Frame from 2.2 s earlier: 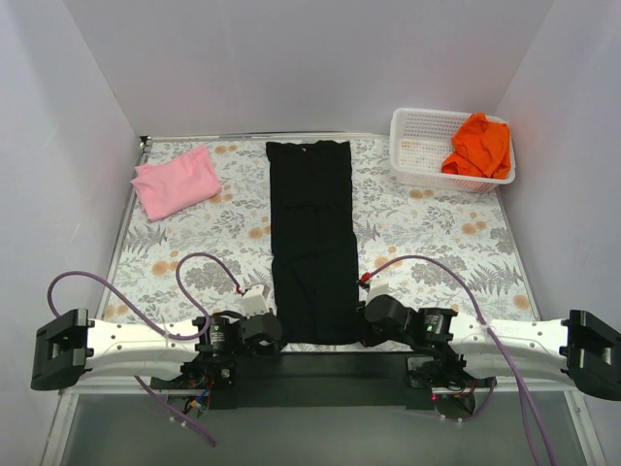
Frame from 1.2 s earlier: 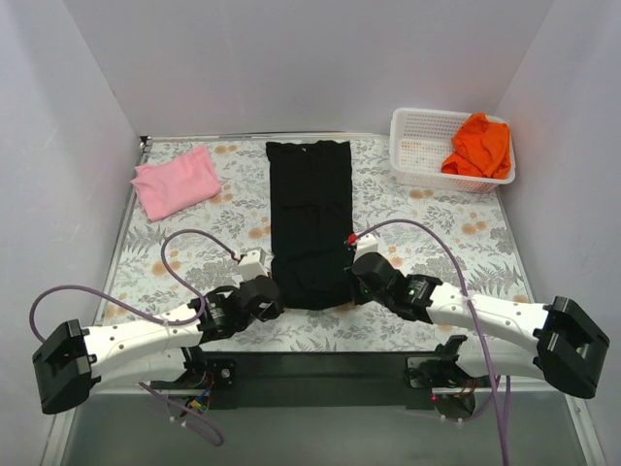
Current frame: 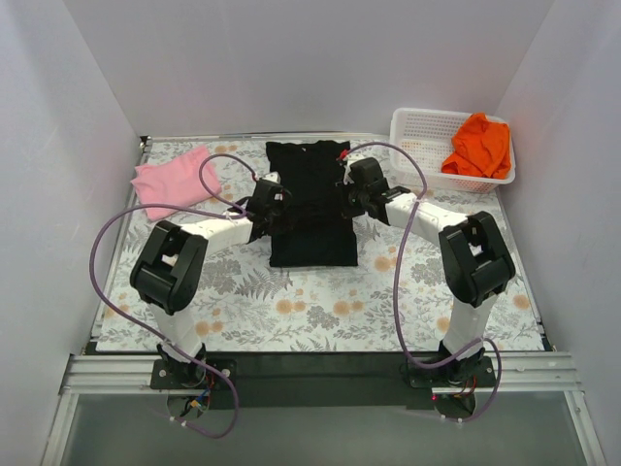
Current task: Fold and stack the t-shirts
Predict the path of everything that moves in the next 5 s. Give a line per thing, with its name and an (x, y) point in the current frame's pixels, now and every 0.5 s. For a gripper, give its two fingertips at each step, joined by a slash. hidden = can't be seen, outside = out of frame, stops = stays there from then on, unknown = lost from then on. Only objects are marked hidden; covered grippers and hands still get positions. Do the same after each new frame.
black t-shirt: (311, 205) (311, 202) (311, 201) (311, 201) (312, 201) (313, 201) (313, 204) (306, 222) (302, 232) stops
robot's left gripper: (286, 227)/(288, 226) (288, 209)/(290, 209) (285, 211)/(288, 211) (268, 192)/(298, 186) (283, 224)/(311, 219) (288, 236)/(316, 232) (294, 243)/(322, 241) (289, 264)/(318, 263) (266, 275)/(295, 271) (256, 295)/(285, 286) (262, 295)/(288, 285)
robot's right gripper: (338, 210)/(340, 209) (339, 203)/(341, 202) (341, 200)/(343, 199) (329, 189)/(358, 181) (316, 206)/(342, 195) (307, 208)/(331, 199) (304, 200)/(328, 191) (333, 223)/(362, 213) (346, 276)/(375, 267) (343, 282)/(370, 273) (339, 287)/(365, 277)

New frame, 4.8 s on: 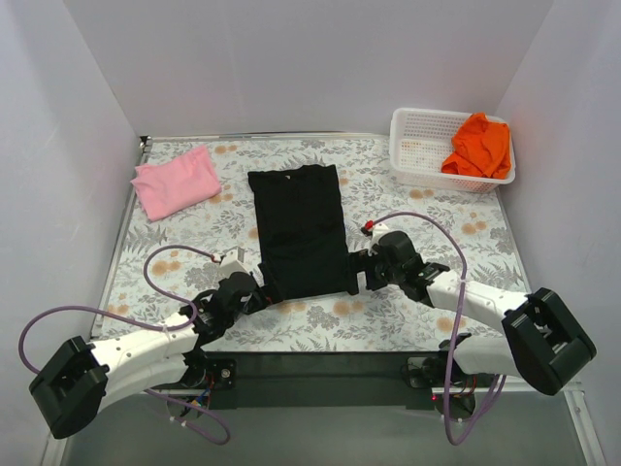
black t-shirt: (302, 232) (302, 232) (302, 233) (306, 239) (309, 237) (310, 227) (310, 217) (310, 208) (309, 202) stops
robot's left gripper: (260, 295)/(287, 285) (269, 296)/(291, 287) (277, 297)/(280, 296) (279, 299)/(282, 299) (290, 290)/(293, 290) (283, 239)/(286, 239) (280, 206)/(283, 206) (279, 191)/(282, 191) (276, 185)/(279, 184) (259, 177)/(286, 166) (247, 177)/(275, 166)
robot's right gripper: (340, 283)/(366, 274) (336, 289)/(359, 280) (340, 290)/(349, 287) (345, 295)/(347, 294) (349, 296)/(351, 295) (333, 234)/(335, 233) (336, 196)/(337, 195) (335, 179)/(337, 179) (334, 171)/(335, 171) (319, 168)/(343, 163) (320, 160)/(344, 151)

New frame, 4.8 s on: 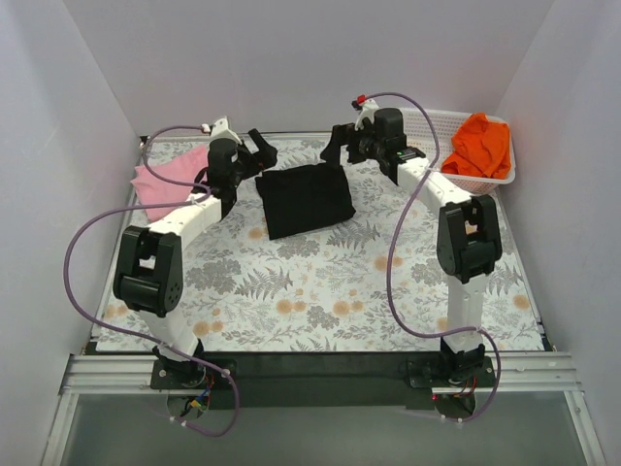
black t-shirt: (306, 200) (306, 200) (306, 200) (306, 200) (306, 200) (307, 200) (305, 200) (285, 188) (257, 168) (218, 153) (191, 127)
robot's left gripper: (247, 162)/(275, 150) (252, 197)/(278, 186) (255, 217)/(278, 205) (265, 215)/(285, 205) (274, 213)/(292, 203) (285, 212)/(295, 205) (288, 212)/(290, 211) (265, 188)/(267, 188) (245, 162)/(247, 161) (210, 140)/(212, 139) (184, 119)/(187, 118)
robot's right gripper: (321, 155)/(346, 149) (312, 182)/(334, 174) (310, 200)/(330, 193) (309, 202)/(329, 193) (308, 203)/(329, 194) (308, 203)/(328, 194) (308, 208)/(328, 198) (318, 224)/(340, 214) (327, 239)/(350, 228) stops

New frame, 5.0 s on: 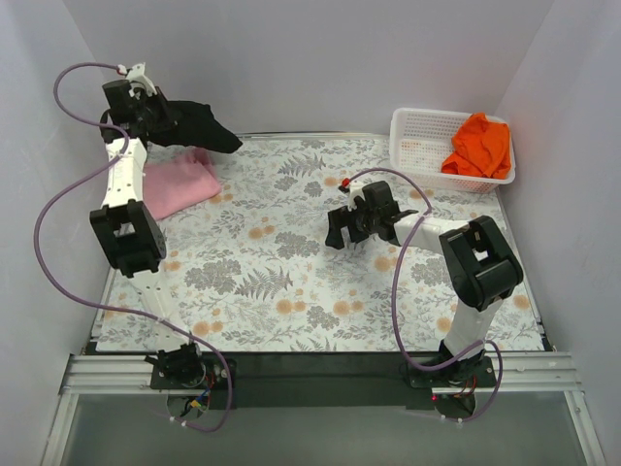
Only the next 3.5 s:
black t-shirt: (189, 125) (181, 149) (179, 167) (173, 179) stops
robot's left gripper: (180, 115)/(182, 115) (172, 139)/(174, 138) (160, 168)/(162, 167) (147, 185)/(150, 183) (121, 189)/(148, 172) (161, 181)/(193, 166) (199, 203)/(232, 193) (211, 205)/(246, 197)
robot's right gripper: (326, 242)/(348, 231) (326, 241)/(347, 229) (324, 240)/(344, 229) (323, 242)/(343, 231) (323, 240)/(343, 228) (328, 233)/(351, 219) (345, 225)/(373, 209) (360, 231)/(391, 217)

